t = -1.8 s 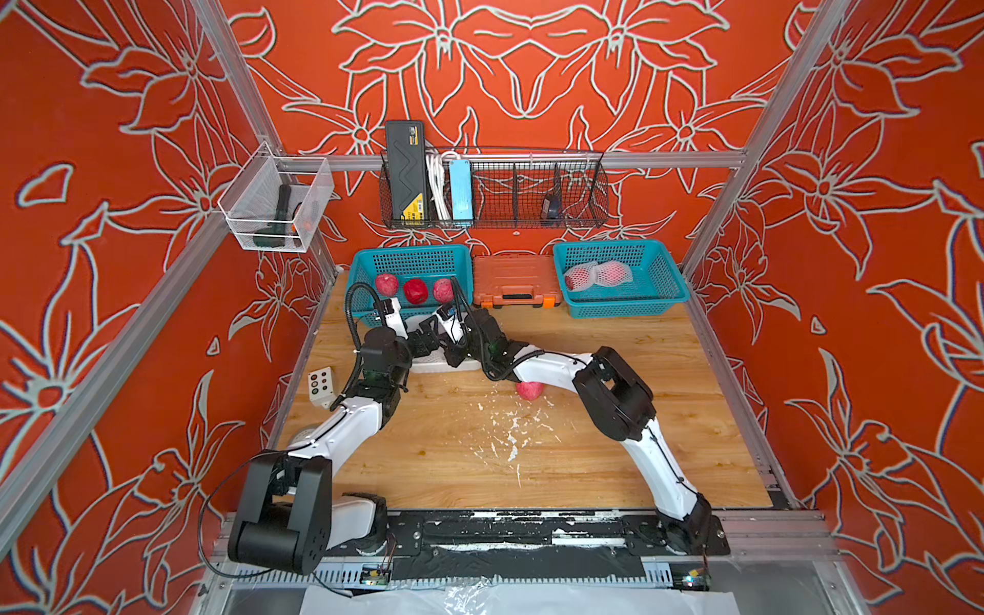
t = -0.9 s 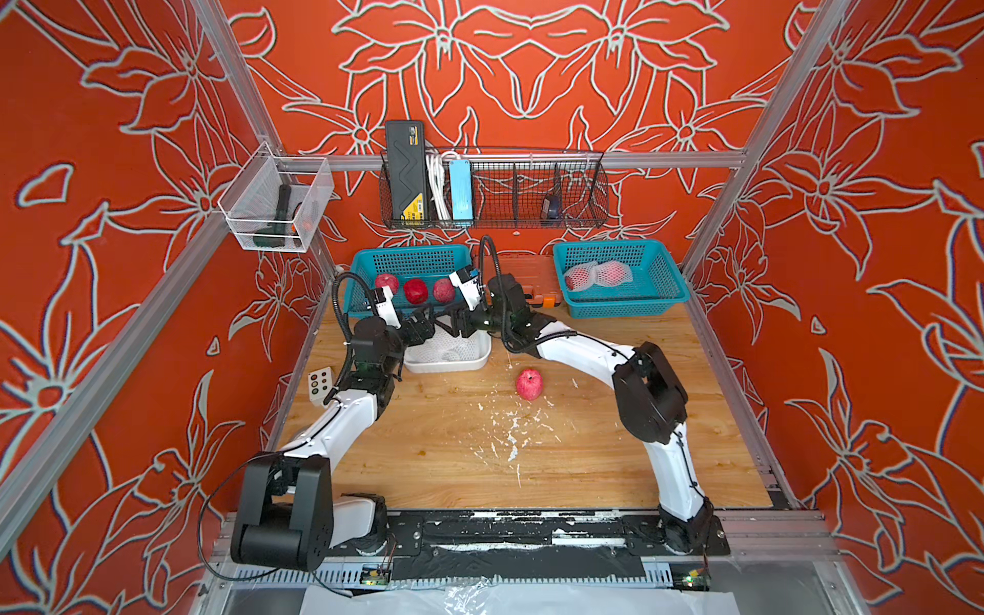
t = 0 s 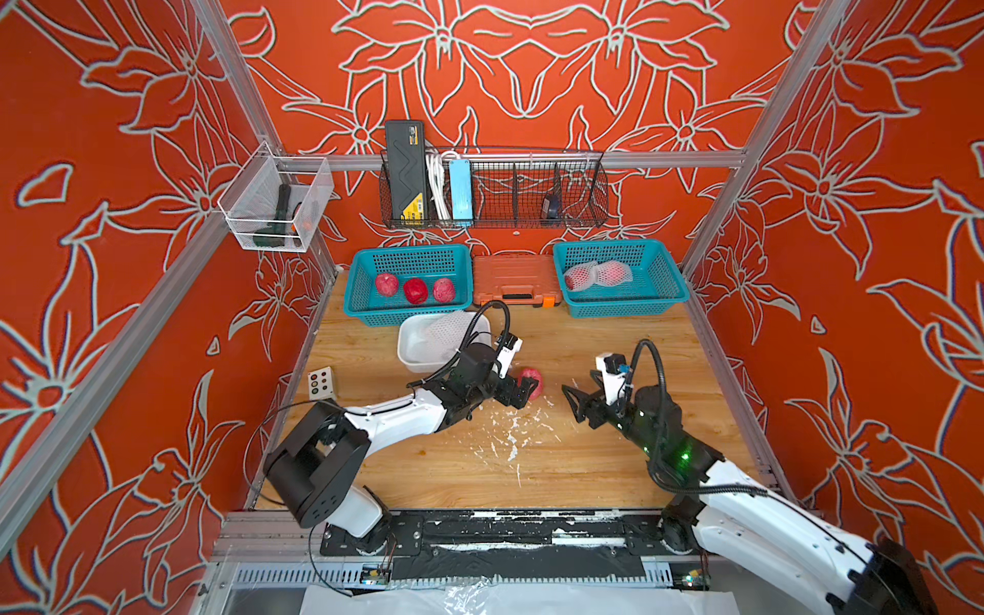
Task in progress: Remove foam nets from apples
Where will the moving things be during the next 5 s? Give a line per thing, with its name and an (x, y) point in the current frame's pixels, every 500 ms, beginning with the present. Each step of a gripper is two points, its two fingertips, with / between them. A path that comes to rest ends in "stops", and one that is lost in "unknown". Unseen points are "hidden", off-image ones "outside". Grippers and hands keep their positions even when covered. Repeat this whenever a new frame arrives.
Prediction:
red apple: (529, 384) (529, 383) (530, 383) (519, 348) (479, 307) (430, 279) (430, 287) hidden hidden (429, 301) (429, 301)
robot's left gripper: (507, 365)/(537, 383) (518, 370)/(546, 389) (526, 375)/(545, 388) (530, 365)/(547, 378) (459, 284)/(479, 289) (423, 272)/(442, 272) (429, 278)/(447, 278) (435, 282)/(454, 282) (431, 282)/(458, 282) (432, 278)/(463, 279) (444, 279)/(479, 284)
robot's right gripper: (562, 388)/(589, 374) (565, 402)/(593, 387) (562, 397)/(590, 383) (568, 390)/(597, 378) (571, 387)/(601, 376) (571, 388)/(601, 377) (574, 387)/(605, 377) (576, 387)/(607, 377) (578, 385)/(609, 376) (579, 386)/(610, 377) (585, 365)/(617, 362)

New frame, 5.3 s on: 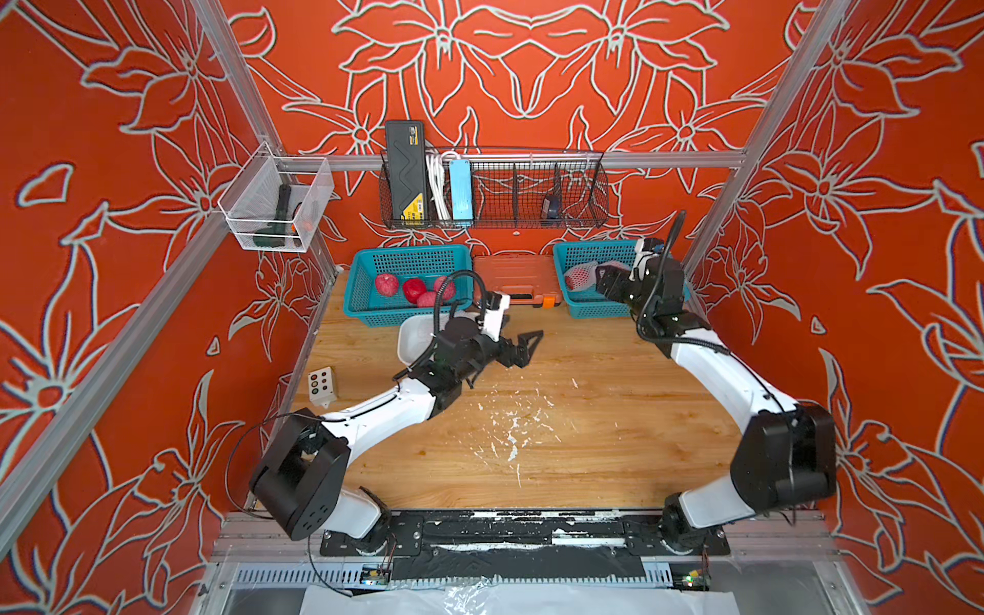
red apple: (610, 274) (610, 274) (610, 274) (611, 277) (614, 285) (617, 289) stops
white foam net: (613, 274) (613, 274) (613, 274) (614, 277) (617, 285) (620, 289) stops
robot's left gripper: (512, 318)/(543, 334) (534, 341)/(563, 363) (535, 347)/(563, 369) (534, 346)/(563, 367) (532, 346)/(561, 367) (533, 344)/(562, 366) stops
robot's right gripper: (598, 268)/(626, 276) (621, 259)/(641, 273) (615, 251)/(632, 272) (615, 271)/(632, 294) (623, 279)/(642, 302) (624, 260)/(650, 275) (610, 281)/(634, 279) (607, 284)/(630, 280) (603, 291)/(622, 288) (609, 275)/(630, 272) (605, 286)/(629, 275)

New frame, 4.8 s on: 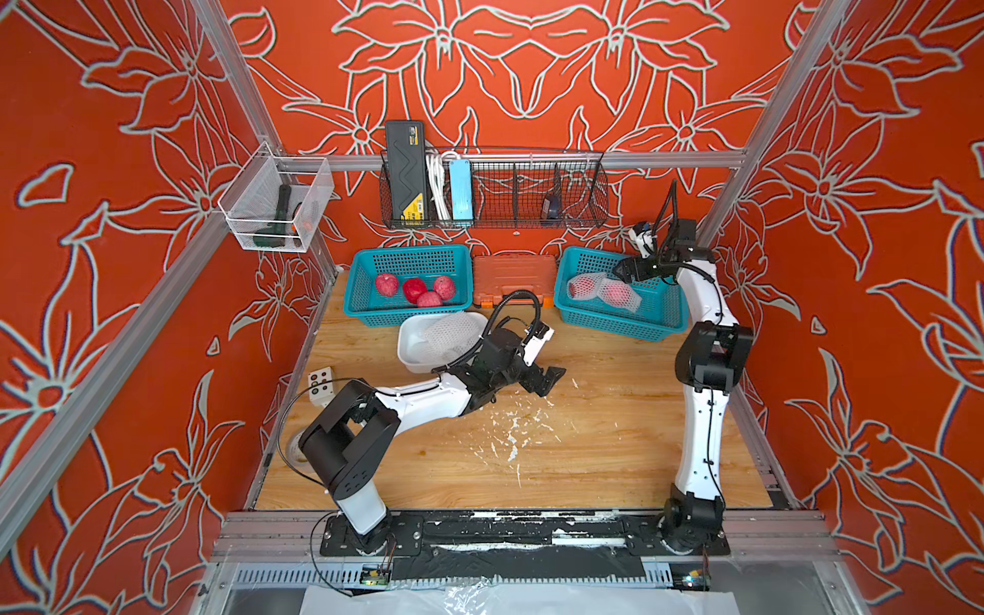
red apple: (617, 294) (617, 294) (617, 294) (617, 293) (618, 287) (619, 279) (587, 295) (549, 346) (539, 382) (557, 393) (568, 405)
white foam net: (620, 295) (620, 295) (620, 295) (620, 294) (621, 289) (624, 281) (591, 296) (552, 346) (542, 382) (560, 395) (571, 406)
robot's left gripper: (538, 348)/(565, 372) (540, 349)/(567, 372) (540, 350)/(567, 374) (538, 349)/(565, 373) (537, 349)/(563, 372) (536, 348)/(563, 371) (521, 352)/(549, 375) (483, 370)/(513, 390) (486, 386)/(513, 409) (489, 383)/(518, 405) (489, 379)/(518, 402)
robot's right gripper: (613, 270)/(638, 263) (601, 291)/(624, 278) (599, 299)/(619, 284) (601, 298)/(615, 286) (604, 294)/(619, 282) (609, 283)/(624, 271) (592, 282)/(605, 270) (532, 348)/(541, 331) (524, 389)/(535, 375) (544, 392)/(563, 383) (548, 404)/(572, 394)

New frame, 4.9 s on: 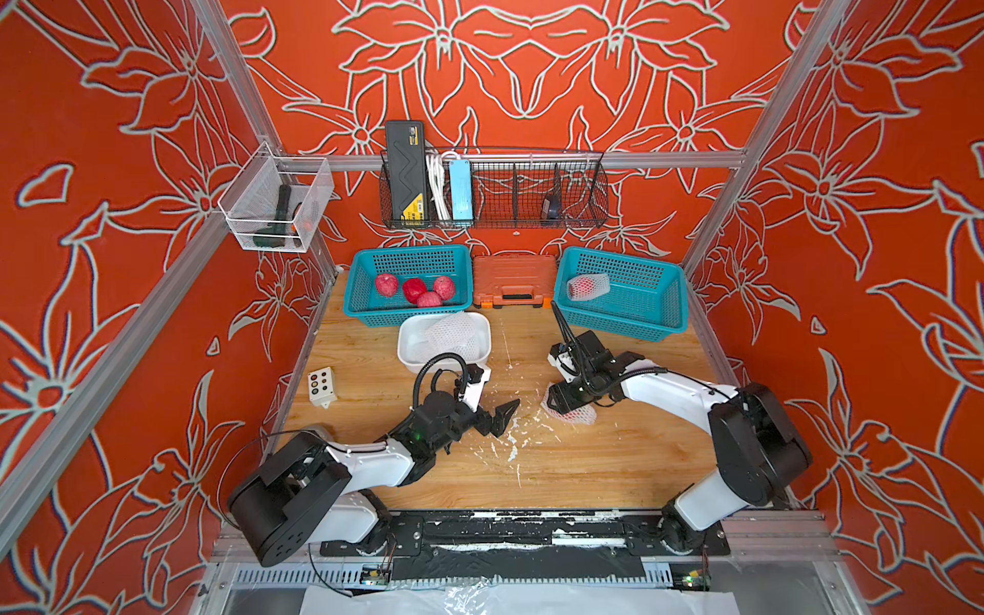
red apple: (567, 404) (572, 406) (568, 409) (564, 412) (561, 406) (561, 405) (561, 404) (557, 397) (556, 400) (553, 399) (547, 393)
white foam net: (570, 406) (573, 407) (569, 411) (566, 413) (563, 407) (563, 405) (563, 404) (561, 397) (561, 399) (557, 397) (548, 392)
robot's left gripper: (490, 379)/(518, 402) (487, 377)/(516, 399) (482, 385)/(511, 405) (474, 390)/(503, 410) (473, 395)/(503, 414) (476, 394)/(506, 413) (478, 392)/(508, 412) (474, 387)/(504, 406) (470, 383)/(502, 402) (468, 386)/(500, 405) (472, 379)/(504, 398)
robot's right gripper: (549, 405)/(570, 396) (548, 396)/(578, 381) (544, 381)/(574, 360) (546, 406)/(573, 384) (568, 424)/(599, 406) (556, 433)/(583, 420) (569, 427)/(579, 422) (567, 400)/(570, 398) (570, 406)/(572, 405) (554, 397)/(564, 392) (537, 371)/(561, 356)

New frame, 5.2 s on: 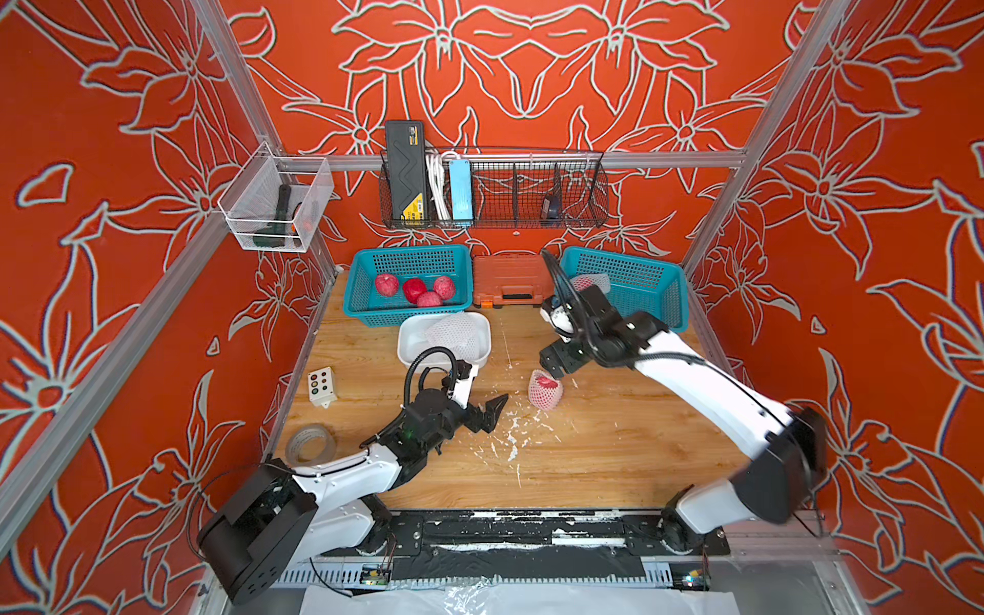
red apple: (544, 391) (544, 391) (544, 391) (540, 393) (529, 386) (515, 377) (518, 386) stops
white foam net: (544, 391) (544, 391) (544, 389) (540, 392) (528, 383) (514, 372) (518, 374) (506, 331) (497, 318) (459, 327) (448, 338)
robot's left gripper: (476, 377)/(507, 397) (482, 383)/(509, 407) (478, 383)/(506, 407) (476, 382)/(504, 407) (471, 379)/(501, 403) (461, 375)/(494, 393) (457, 375)/(491, 391) (431, 373)/(467, 377) (407, 379)/(443, 373) stops
robot's right gripper: (543, 363)/(575, 342) (545, 388)/(570, 362) (531, 392)/(553, 365) (529, 387)/(535, 377) (522, 376)/(522, 374) (504, 356)/(505, 355) (508, 353)/(509, 352) (499, 310)/(501, 310) (482, 301)/(483, 300) (450, 306)/(452, 305) (435, 340)/(445, 332)

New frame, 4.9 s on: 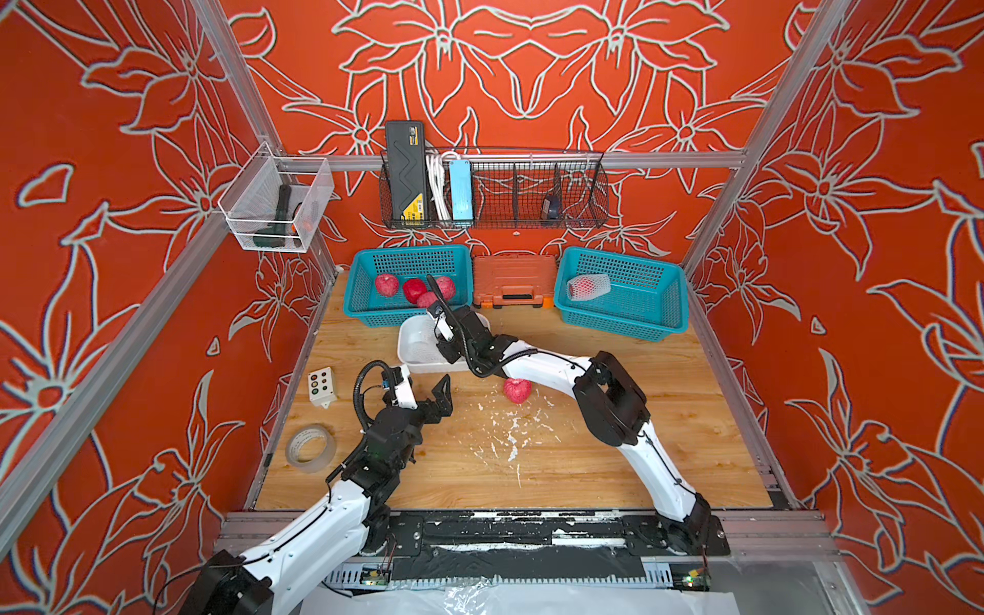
red apple: (517, 387) (517, 387) (517, 387) (517, 387) (518, 386) (521, 386) (525, 385) (520, 323) (465, 274) (431, 270) (414, 274)
robot's left gripper: (412, 379)/(447, 376) (412, 378)/(447, 376) (421, 366)/(455, 367) (492, 361)/(526, 378) (503, 373)/(534, 392) (511, 381)/(537, 398) (519, 383)/(533, 392) (519, 326)/(534, 334) (453, 256)/(469, 258) (423, 267)/(438, 268) (403, 273)/(426, 272)
robot's right gripper: (439, 335)/(446, 329) (425, 346)/(444, 329) (451, 289)/(470, 277) (533, 358)/(558, 341) (549, 400)/(576, 380) (546, 396)/(572, 376) (546, 397)/(572, 376) (575, 381)/(610, 368) (576, 385)/(610, 373) stops

